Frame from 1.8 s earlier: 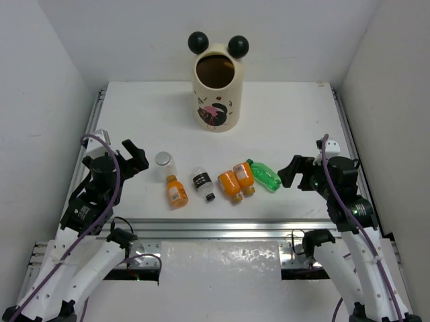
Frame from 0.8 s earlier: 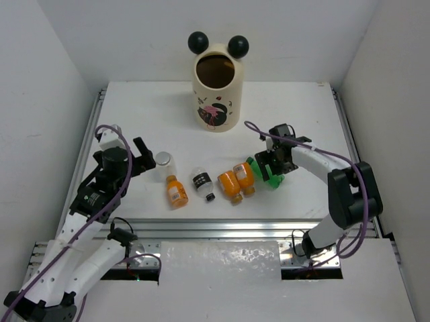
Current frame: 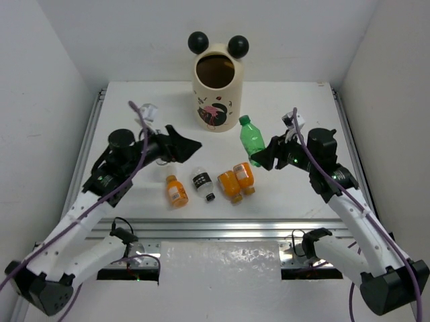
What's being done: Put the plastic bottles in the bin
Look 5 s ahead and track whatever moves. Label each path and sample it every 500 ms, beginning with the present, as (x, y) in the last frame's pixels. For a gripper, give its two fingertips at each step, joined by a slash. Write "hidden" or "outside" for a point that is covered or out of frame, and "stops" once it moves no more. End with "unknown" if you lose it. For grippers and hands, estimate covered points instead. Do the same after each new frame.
green plastic bottle: (252, 141) (238, 121) (224, 101) (216, 78) (214, 64) hidden hidden hidden hidden hidden hidden
orange juice bottle: (245, 178) (245, 178) (245, 178) (245, 178) (245, 178) (245, 178) (249, 177) (252, 172) (254, 173) (249, 169) (218, 104)
robot's left gripper: (186, 142)/(202, 145) (232, 142)/(242, 154) (241, 133)/(249, 139) (197, 61)/(212, 58) (207, 54)/(221, 53) (200, 58)/(224, 53) (167, 119)/(189, 115) (175, 153)/(197, 152) (239, 164)/(256, 173) (253, 166)/(263, 172) (190, 90)/(205, 85)
robot's right gripper: (254, 155)/(262, 150) (243, 168)/(244, 161) (243, 170)/(246, 158) (265, 167)/(284, 165) (264, 176)/(282, 173) (253, 177)/(270, 175) (242, 174)/(257, 171) (248, 176)/(259, 173) (245, 179)/(251, 167) (245, 183)/(252, 168) (268, 167)/(290, 159)

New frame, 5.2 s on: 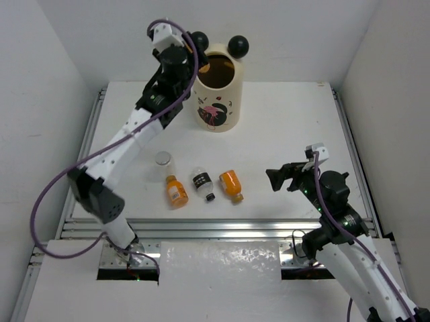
orange juice bottle: (198, 60) (215, 78) hidden hidden hidden hidden hidden hidden hidden hidden hidden
orange juice bottle: (231, 185) (231, 185) (233, 185) (235, 185) (245, 175) (246, 163) (189, 65) hidden hidden hidden hidden
clear bottle with black label: (203, 183) (203, 183) (203, 183) (203, 183) (203, 183) (203, 183) (203, 183) (203, 183) (203, 183) (209, 182) (225, 178)
robot's left gripper: (184, 53)/(199, 45) (198, 60)/(221, 52) (173, 88)/(196, 80) (175, 147)/(195, 144) (229, 173)/(246, 179) (243, 163)/(253, 167) (190, 70)/(204, 65) (203, 63)/(226, 59) (171, 83)/(197, 76) (142, 152)/(166, 146) (200, 163)/(216, 166)
robot's right gripper: (268, 169)/(290, 163) (259, 174)/(278, 167) (233, 190)/(249, 182) (233, 188)/(239, 185) (242, 184)/(249, 174) (241, 188)/(256, 167) (254, 180)/(274, 170) (253, 183)/(273, 172) (223, 183)/(241, 173) (202, 189)/(211, 183) (224, 186)/(229, 181)

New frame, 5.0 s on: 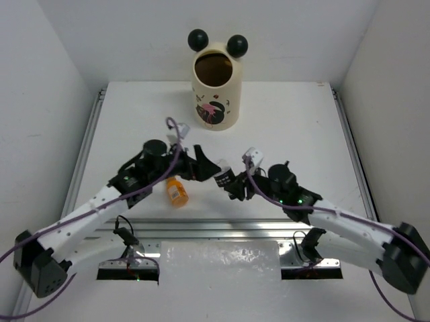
clear bottle with black label: (225, 178) (232, 171) (204, 88) hidden hidden hidden hidden hidden hidden hidden hidden
orange juice bottle: (176, 192) (176, 192) (176, 192) (176, 192) (176, 192) (175, 191) (189, 188) (216, 184) (220, 177) (202, 109) (216, 66)
robot's left gripper: (205, 166)/(221, 170) (234, 171)/(238, 173) (197, 84)/(206, 81) (201, 57)/(220, 51) (153, 80)/(178, 70) (114, 156)/(138, 145) (129, 161)/(153, 154) (199, 179)/(211, 182) (220, 179)/(225, 181) (193, 98)/(205, 94) (205, 60)/(222, 54)
robot's right gripper: (226, 185)/(230, 180) (229, 189)/(241, 170) (247, 185)/(266, 172) (250, 189)/(269, 176) (215, 193)/(231, 183) (168, 193)/(187, 184) (190, 206)/(201, 199) (212, 197)/(221, 185) (214, 199)/(226, 178) (237, 201)/(255, 188) (240, 208)/(258, 195)

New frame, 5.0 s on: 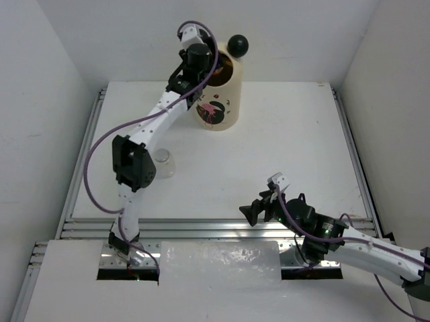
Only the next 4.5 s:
orange juice bottle: (216, 65) (213, 75) (212, 80) stops
clear bottle with silver lid: (165, 163) (165, 163) (165, 163) (167, 163) (180, 118) (204, 75) (212, 70) (215, 75) stops
robot's left gripper: (205, 59)/(219, 52) (174, 85)/(199, 75) (152, 161)/(175, 156) (157, 165)/(174, 160) (170, 131)/(186, 126) (200, 68)/(216, 64) (198, 70)/(214, 66) (194, 72)/(217, 66) (147, 124)/(171, 115) (119, 165)/(144, 155)
robot's right gripper: (240, 207)/(258, 194) (238, 212)/(256, 198) (234, 215)/(250, 202) (236, 216)/(252, 203) (239, 213)/(256, 201) (245, 212)/(263, 200) (249, 211)/(267, 199) (249, 210)/(268, 198) (254, 203)/(274, 192) (278, 187)/(304, 182)

